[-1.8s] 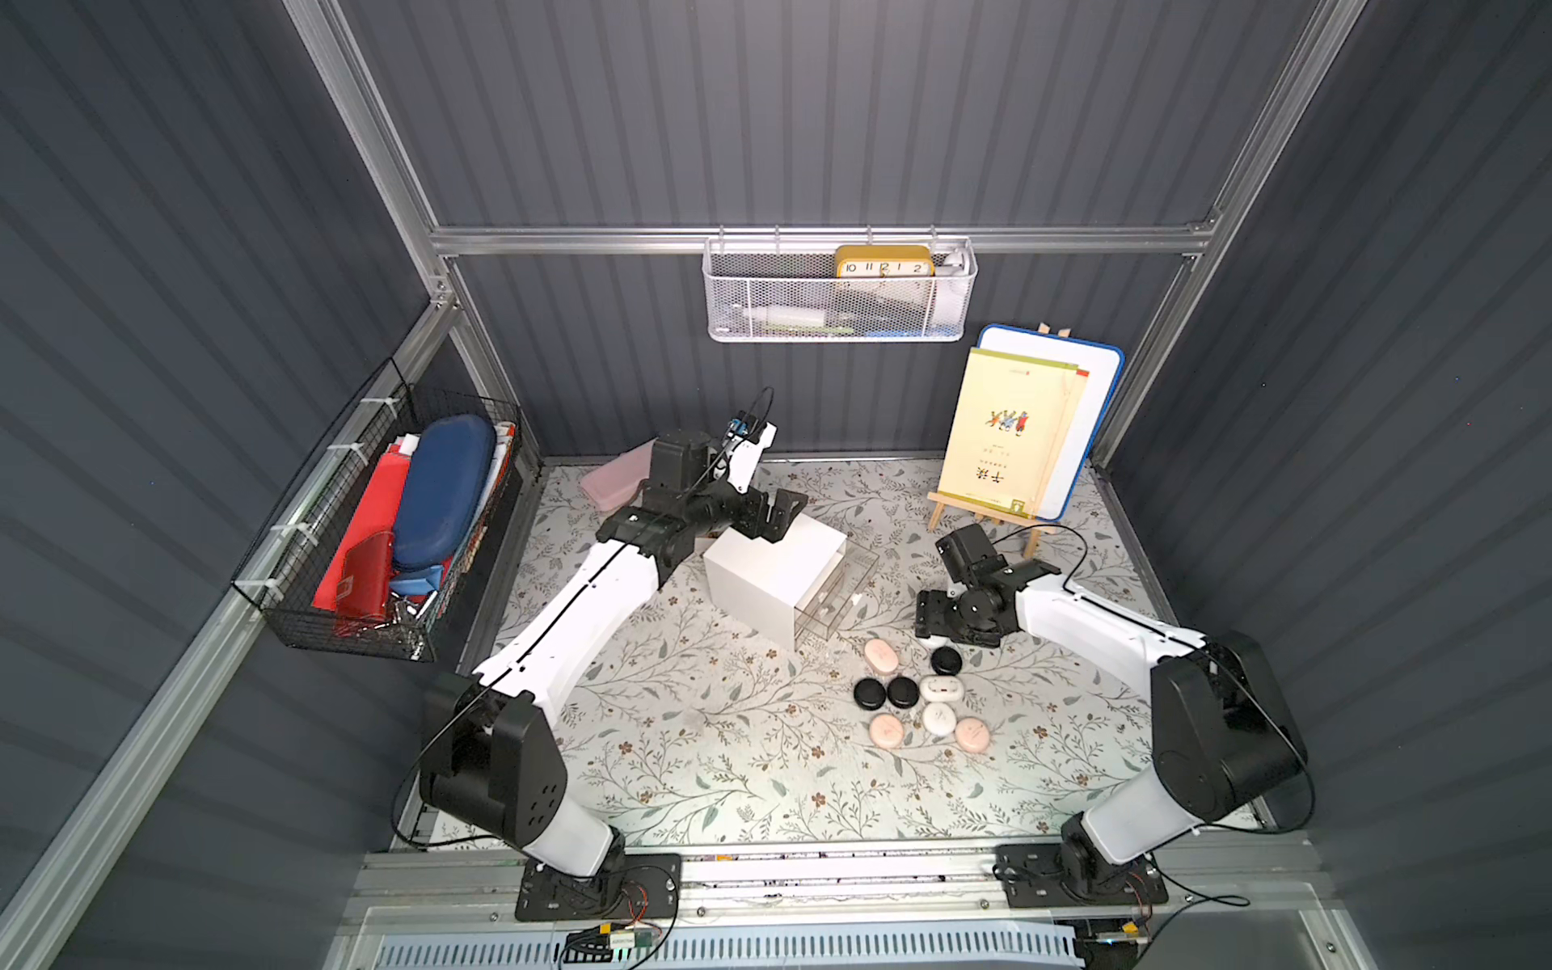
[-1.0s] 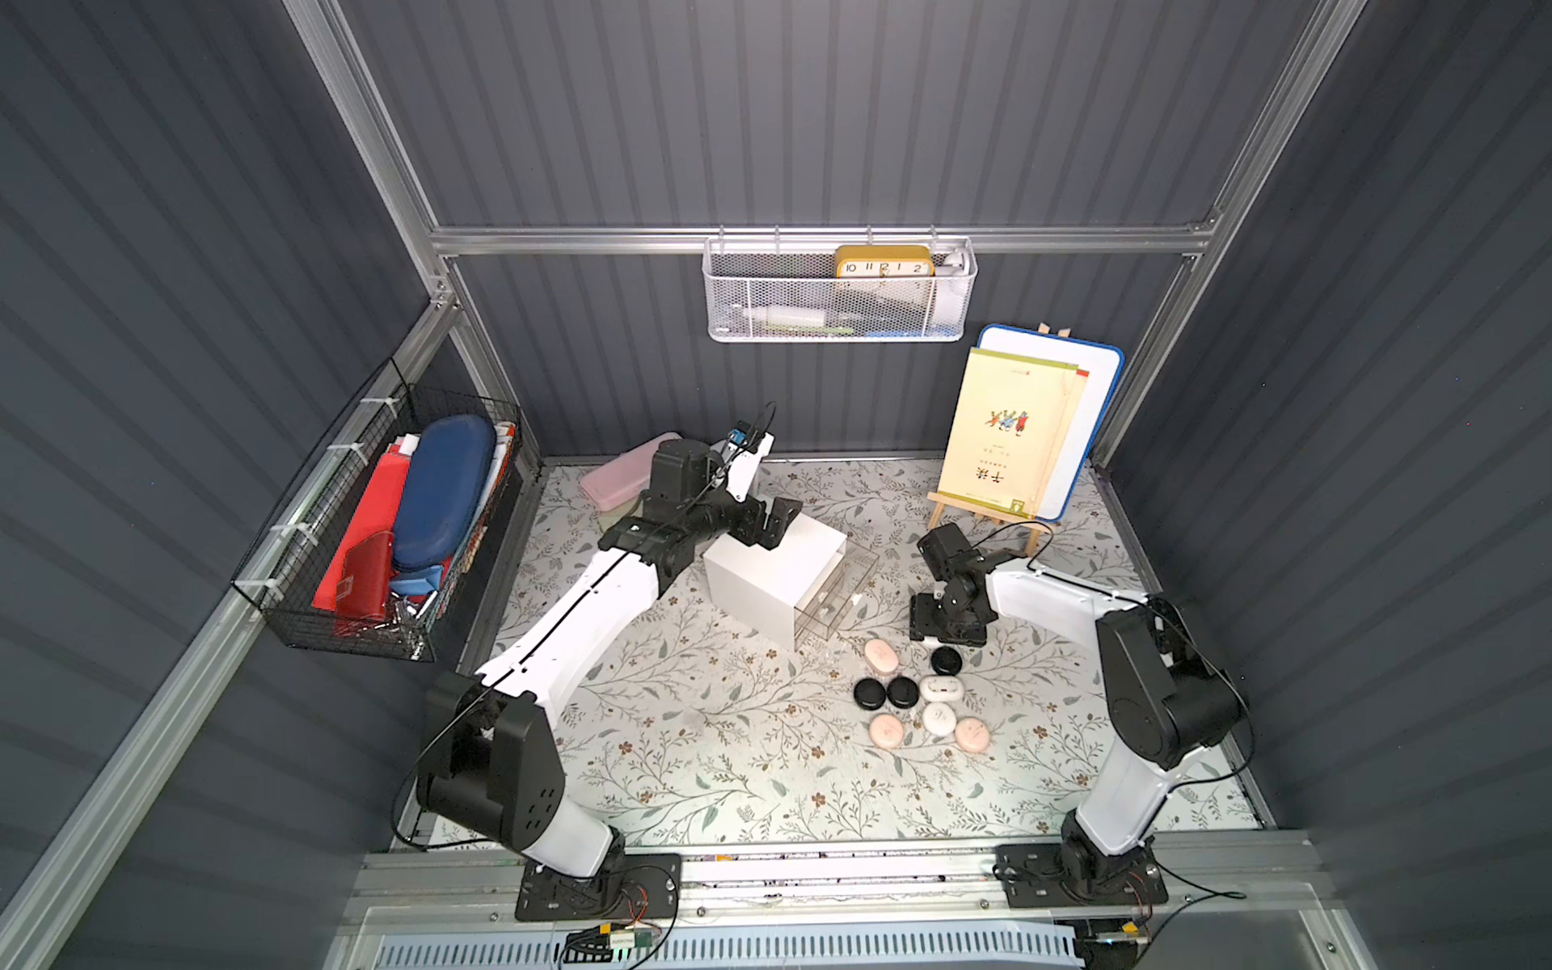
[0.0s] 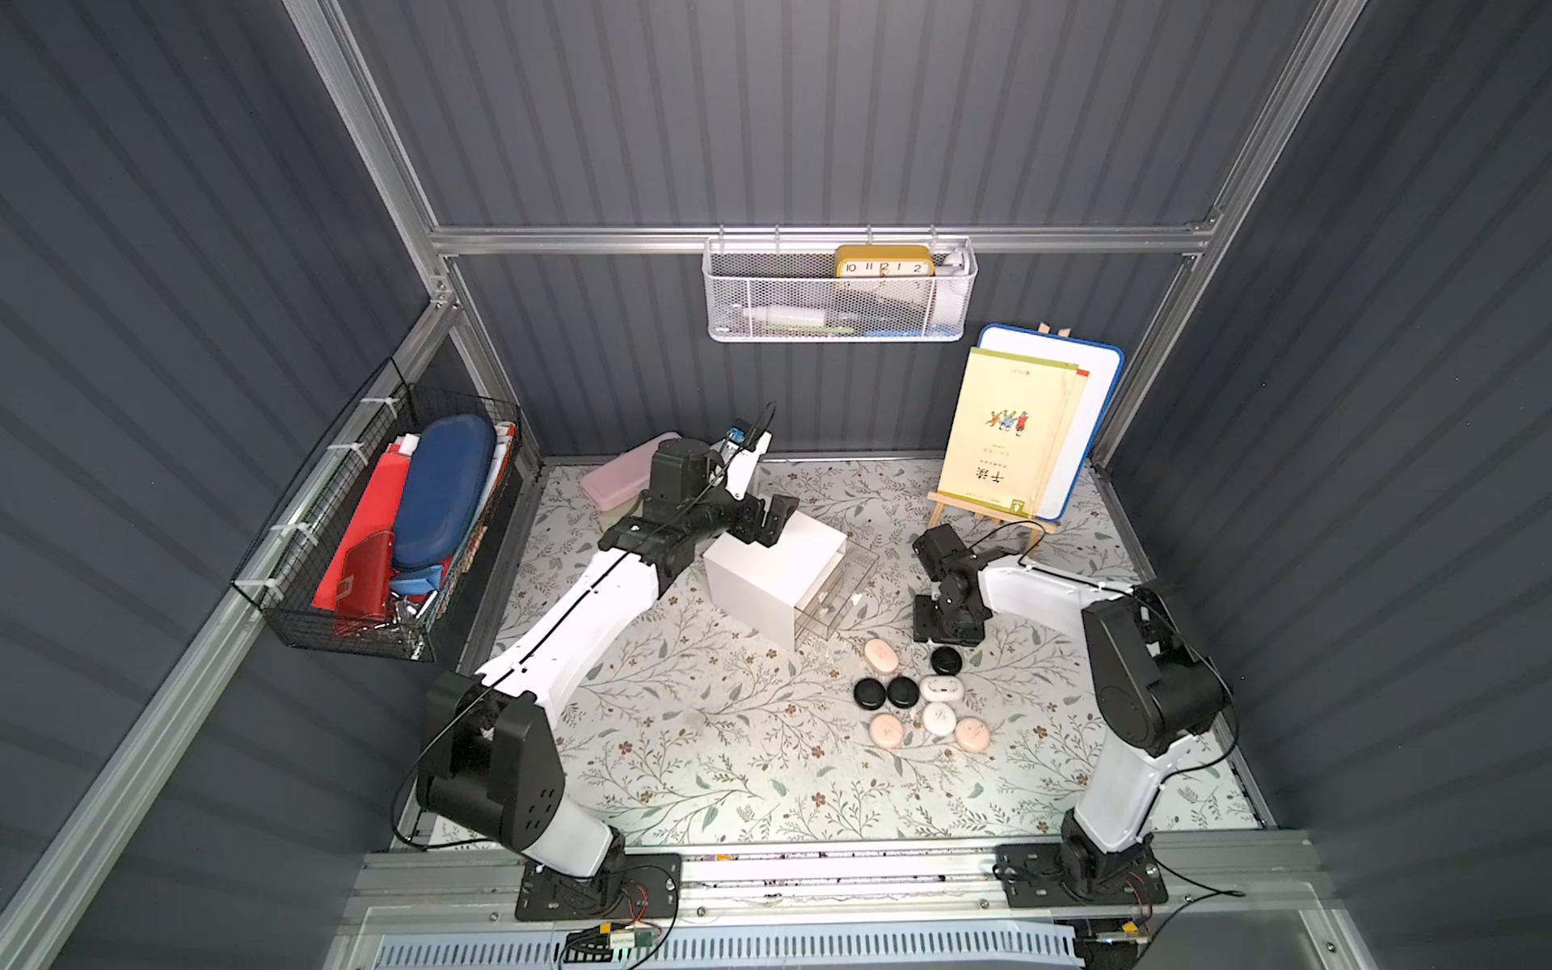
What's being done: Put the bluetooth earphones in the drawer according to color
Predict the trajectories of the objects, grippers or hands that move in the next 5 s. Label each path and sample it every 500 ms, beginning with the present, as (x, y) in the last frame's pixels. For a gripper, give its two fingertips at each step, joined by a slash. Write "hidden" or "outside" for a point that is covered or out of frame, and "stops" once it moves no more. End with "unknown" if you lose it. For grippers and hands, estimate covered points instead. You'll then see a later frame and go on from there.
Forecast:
white oval earphone case: (934, 638) (937, 633) (943, 611) (909, 589) (869, 578) (854, 581) (842, 586) (834, 587) (834, 587) (825, 602) (816, 595)
robot's right gripper: (920, 632)/(949, 633) (924, 632)/(953, 633) (927, 597)/(957, 598) (896, 573)/(926, 568) (848, 562)/(875, 551) (827, 575)/(852, 563) (824, 579)/(850, 567) (821, 579)/(846, 567) (821, 580)/(847, 568) (819, 580)/(849, 567) (832, 573)/(866, 560)

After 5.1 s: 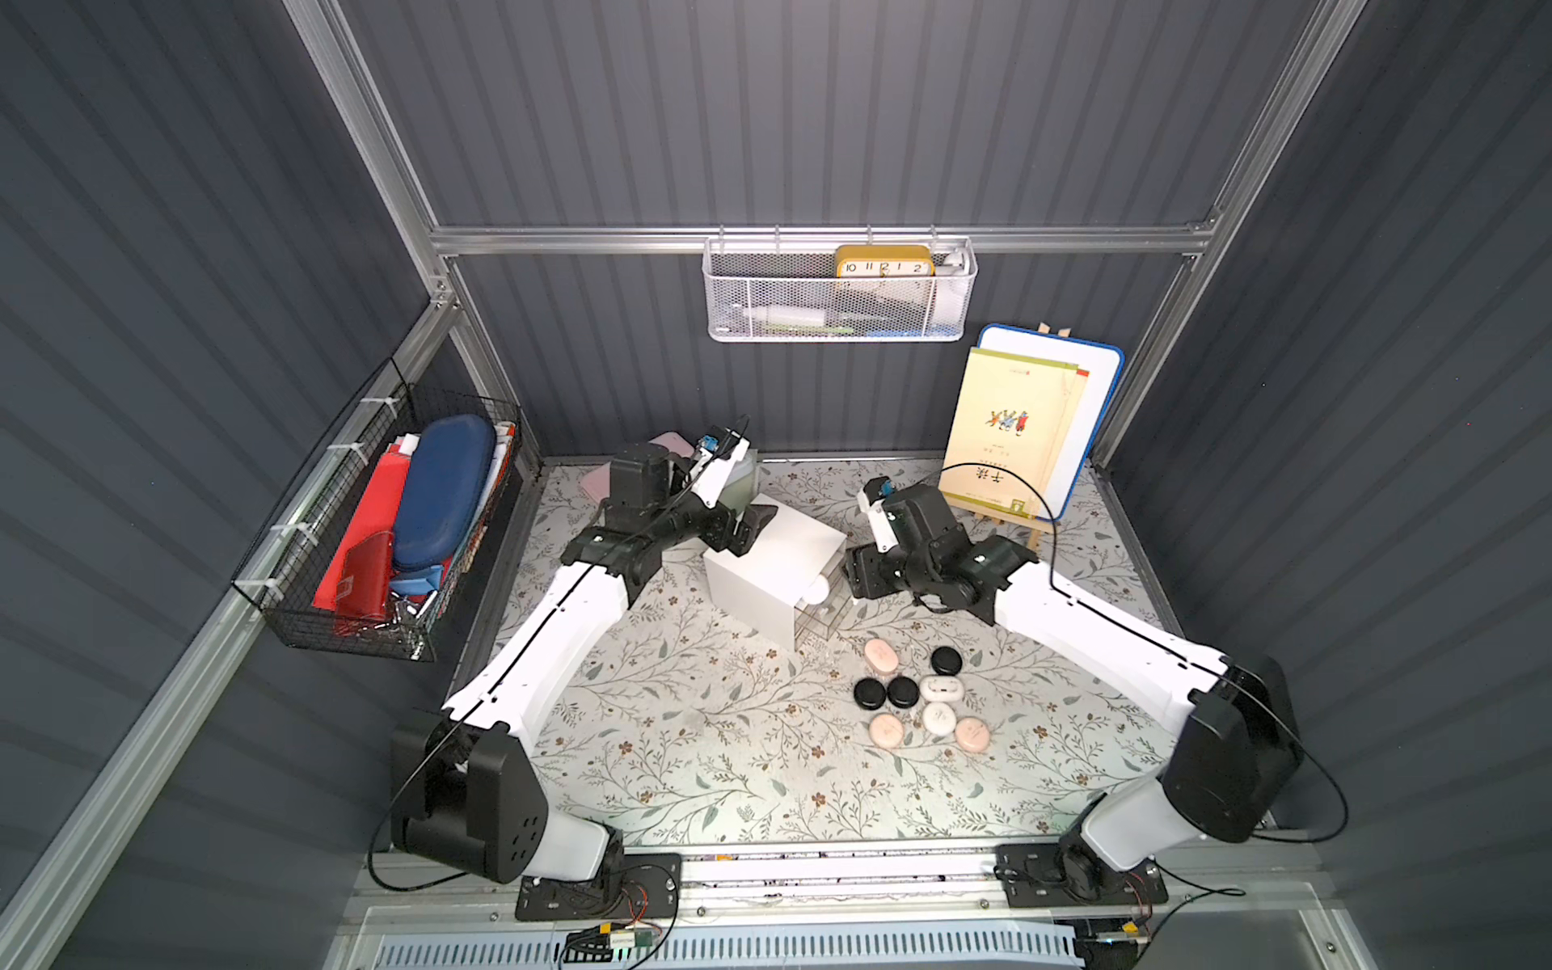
white earphone case with dark mark: (941, 689) (941, 689) (941, 689) (941, 689) (941, 689) (937, 689) (938, 691) (936, 691) (936, 690) (943, 671) (925, 619)
robot's left gripper: (727, 475)/(775, 511) (753, 480)/(797, 520) (782, 491)/(824, 536) (802, 505)/(843, 551) (801, 505)/(842, 550) (799, 505)/(841, 550) (799, 505)/(840, 550) (799, 505)/(840, 551) (798, 508)/(839, 554) (798, 508)/(839, 553) (786, 503)/(829, 546)
robot's right gripper: (841, 567)/(877, 555) (924, 592)/(969, 590) (938, 650)/(994, 654) (920, 676)/(973, 682) (914, 687)/(965, 694) (914, 678)/(962, 683) (920, 693)/(968, 694) (918, 686)/(964, 688) (921, 686)/(963, 687) (925, 665)/(968, 666) (908, 608)/(950, 608)

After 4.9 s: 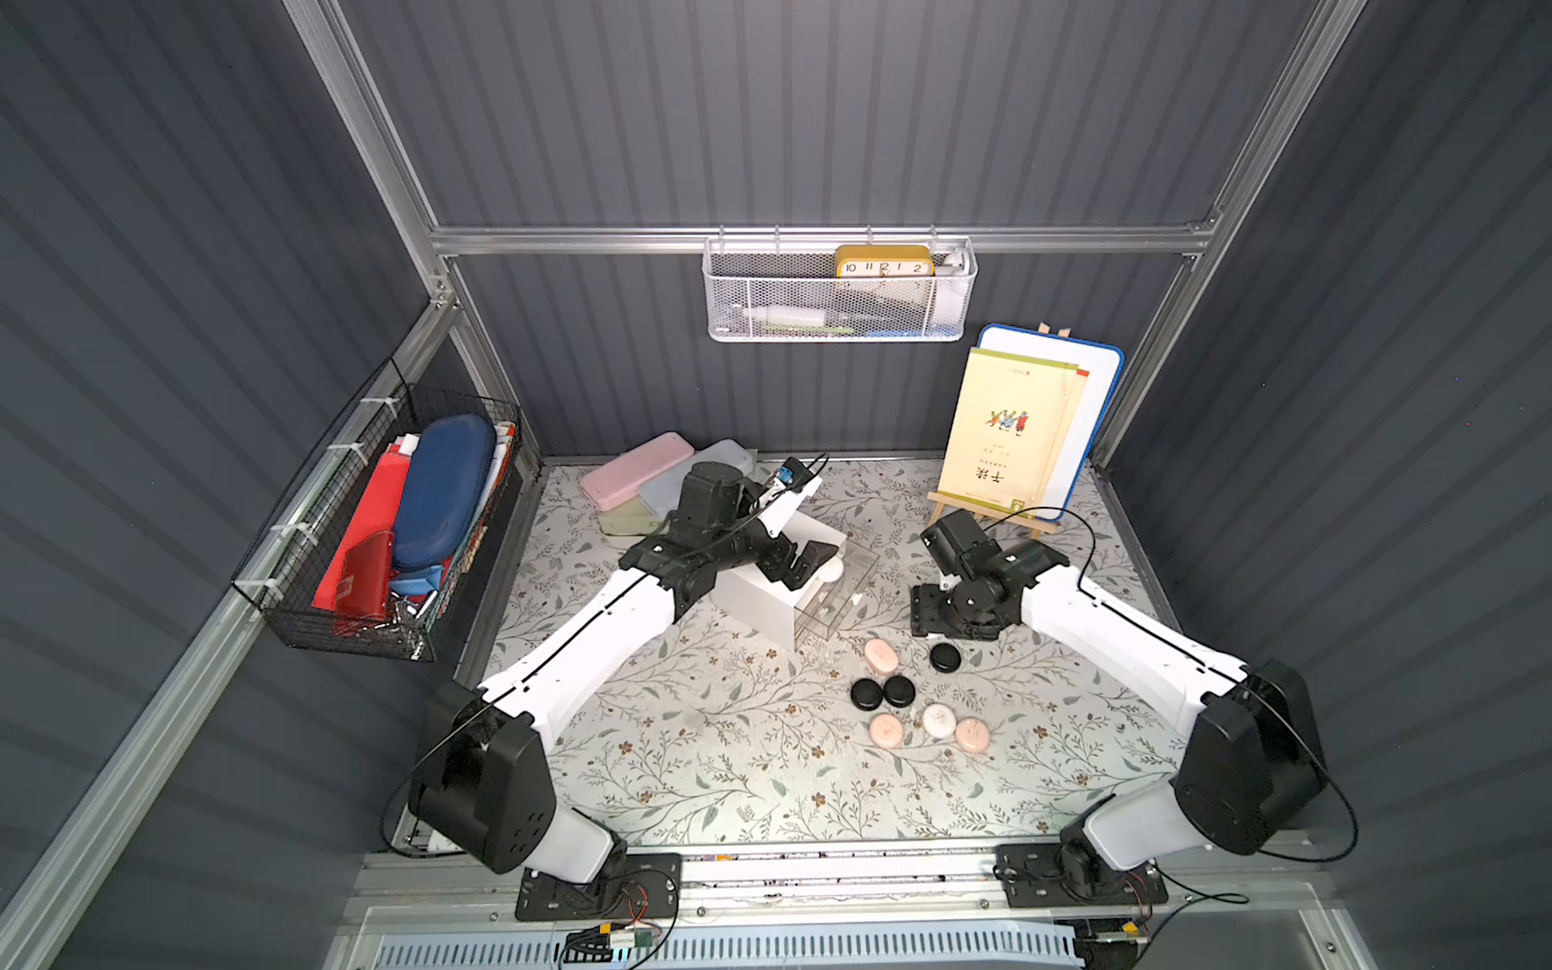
white earphone case with dark mark: (934, 630) (890, 575) (849, 575) (836, 578) (829, 580) (829, 590) stops
robot's left gripper: (793, 505)/(834, 550) (759, 493)/(804, 533) (749, 502)/(793, 545) (751, 508)/(793, 553) (750, 507)/(792, 552) (749, 507)/(792, 552) (754, 505)/(795, 552) (779, 505)/(817, 558) (813, 526)/(846, 583) (826, 541)/(858, 598) (826, 546)/(858, 602)
robot's right gripper: (913, 622)/(955, 623) (872, 571)/(913, 567) (834, 574)/(873, 566) (817, 575)/(854, 565) (812, 580)/(849, 570) (807, 582)/(849, 571) (835, 575)/(880, 563) (903, 632)/(954, 626) (922, 702)/(973, 700) (912, 715)/(962, 712) (911, 722)/(956, 717)

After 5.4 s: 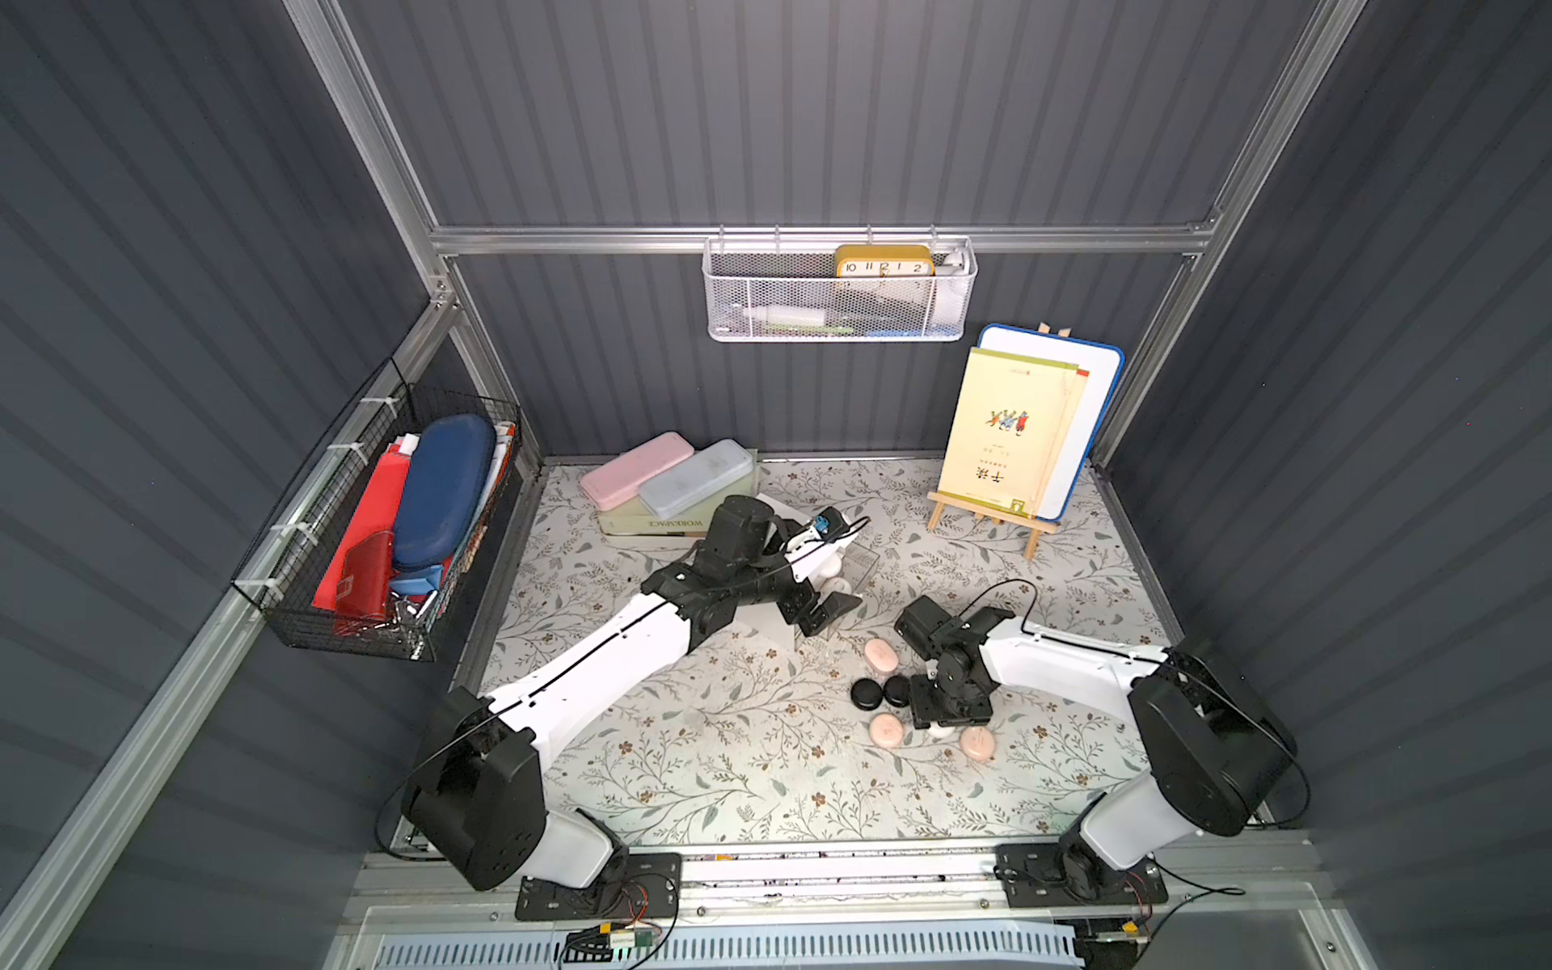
white round earphone case: (938, 723) (948, 709) (952, 701) (952, 700) (952, 686) (942, 635) (905, 578) (866, 563) (852, 565) stops
robot's left gripper: (826, 547)/(858, 602) (824, 545)/(857, 601) (823, 547)/(856, 602) (823, 547)/(856, 602) (824, 545)/(857, 600) (790, 516)/(828, 567) (771, 507)/(811, 555) (759, 505)/(801, 551) stops
robot's right gripper: (917, 719)/(952, 715) (931, 703)/(963, 704) (929, 693)/(972, 696) (934, 695)/(972, 698) (939, 693)/(971, 696) (927, 630)/(959, 633) (887, 553)/(919, 551) (841, 556)/(870, 550) (832, 563)/(859, 557) stops

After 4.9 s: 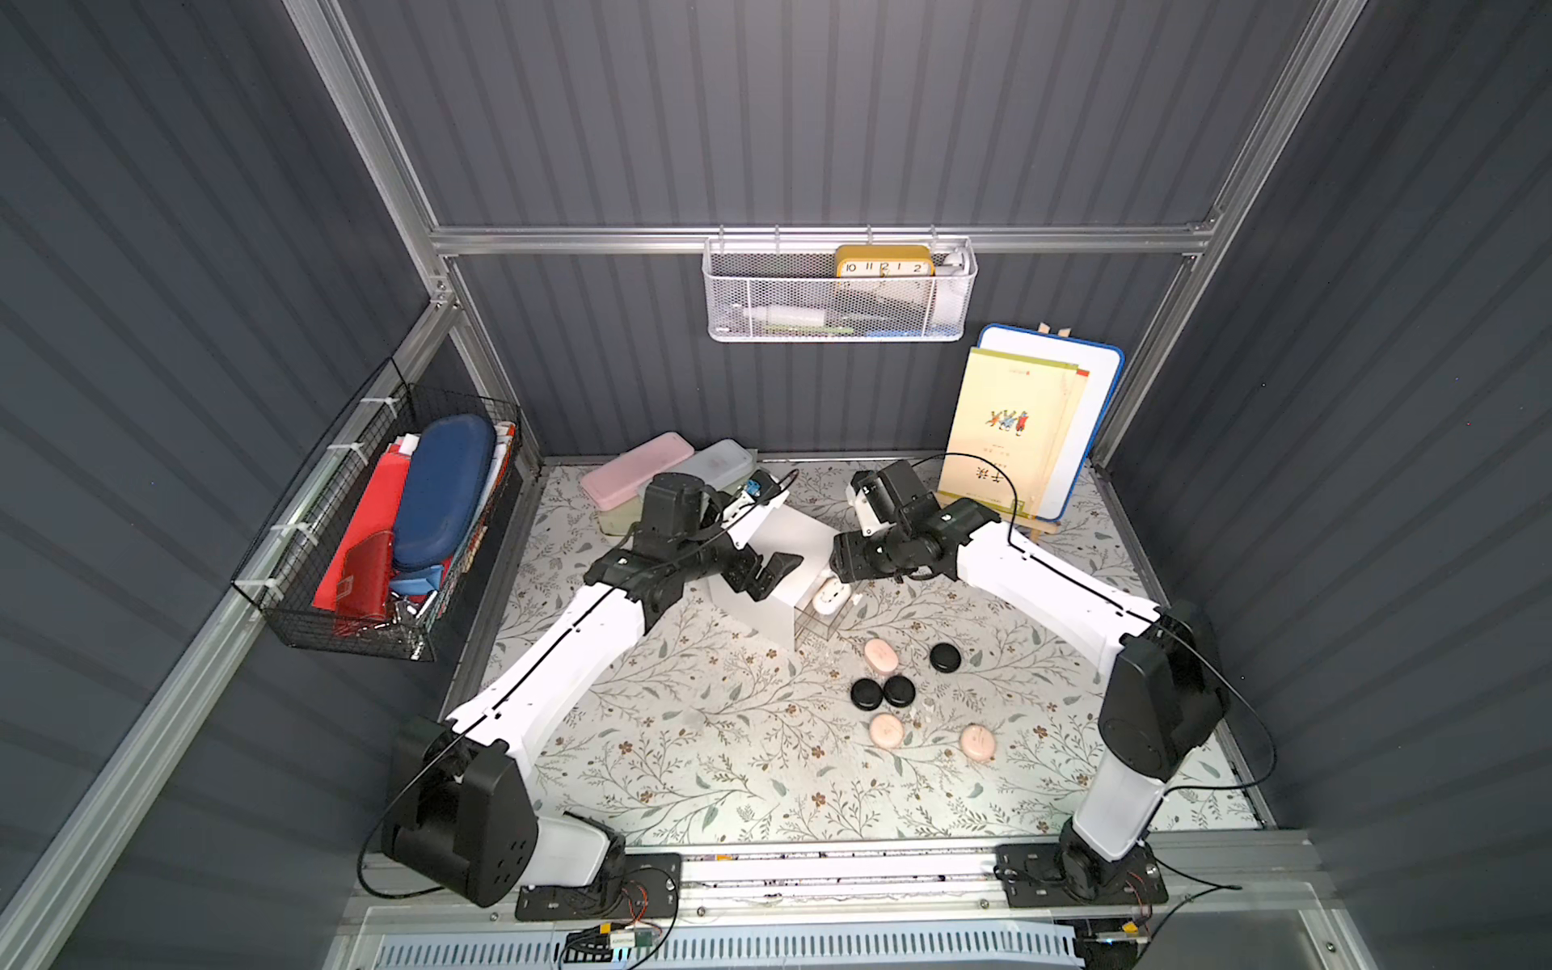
clear plastic drawer: (827, 584) (827, 584) (827, 584) (827, 584) (827, 584) (827, 584) (827, 584) (815, 577) (799, 569) (790, 564) (788, 563)
robot's left gripper: (759, 514)/(799, 560) (758, 512)/(799, 558) (756, 506)/(798, 552) (755, 505)/(798, 551) (759, 502)/(799, 544) (788, 539)/(790, 540) (790, 545)/(792, 547) (785, 550)/(786, 552) stops
robot's right gripper: (831, 563)/(865, 556) (836, 564)/(871, 557) (856, 552)/(857, 552) (858, 559)/(858, 558) (867, 552)/(867, 552) (878, 598)/(878, 598) (866, 590)/(867, 590) (852, 583)/(852, 583) (836, 573)/(836, 573) (831, 567)/(831, 567) (845, 576)/(845, 576)

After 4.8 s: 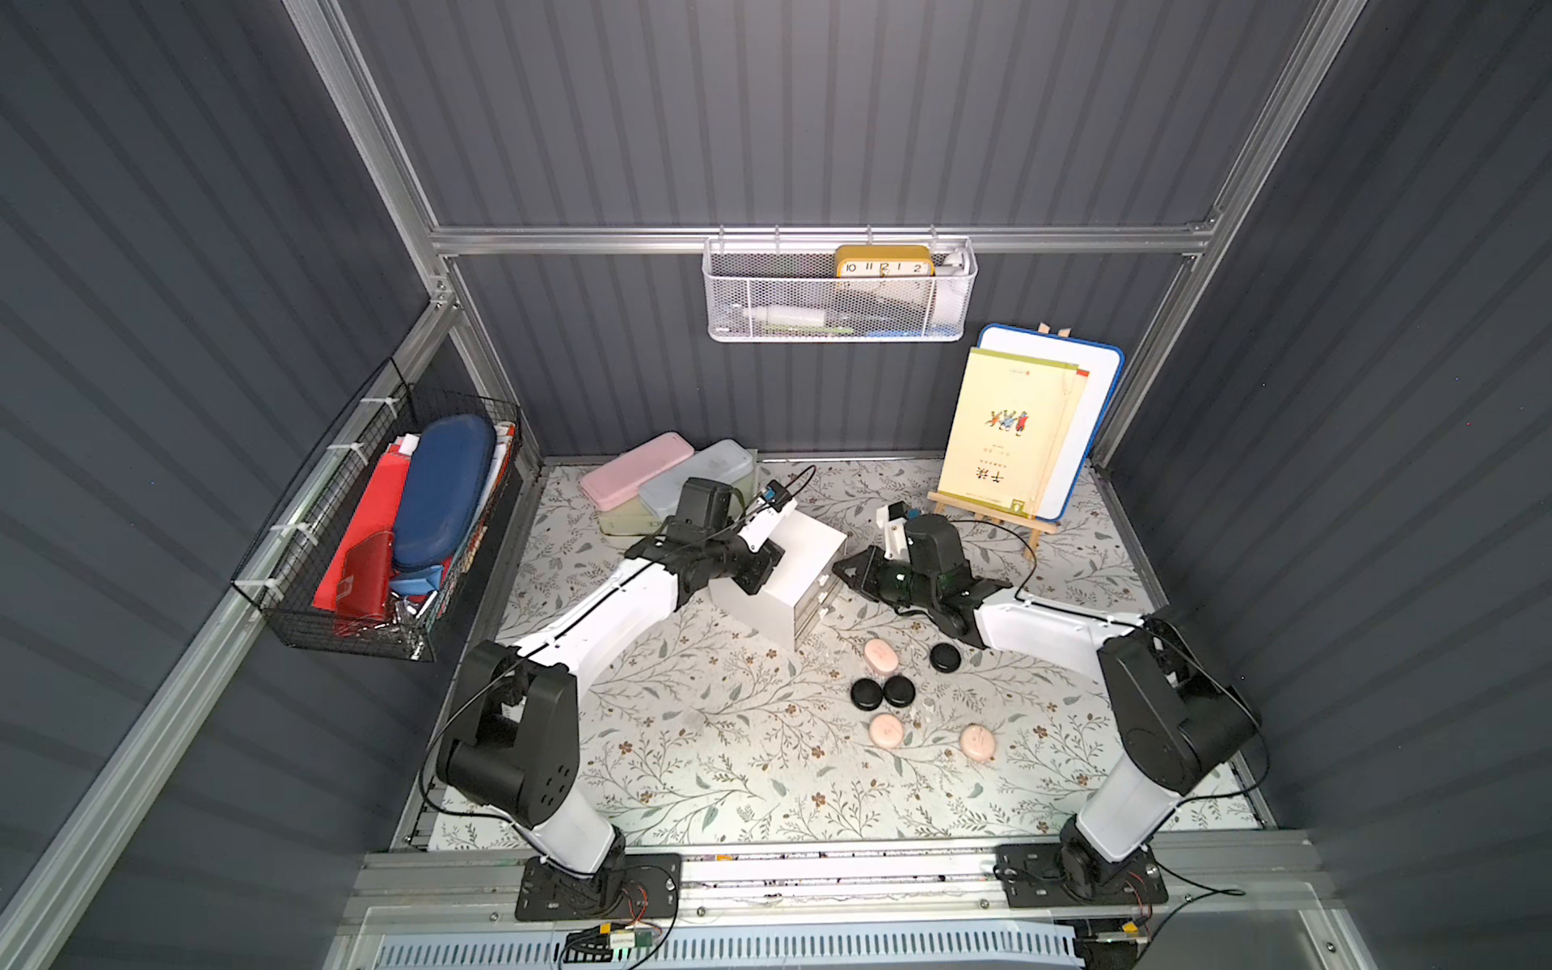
robot's right gripper: (836, 565)/(836, 565) (843, 594)/(848, 597) (832, 591)/(837, 595) (826, 586)/(829, 589) (821, 584)/(825, 589) (820, 585)/(823, 589) (821, 588)/(822, 589) (829, 592)/(829, 592) (832, 597)/(835, 600) (821, 592)/(824, 596) (818, 589)/(821, 592)

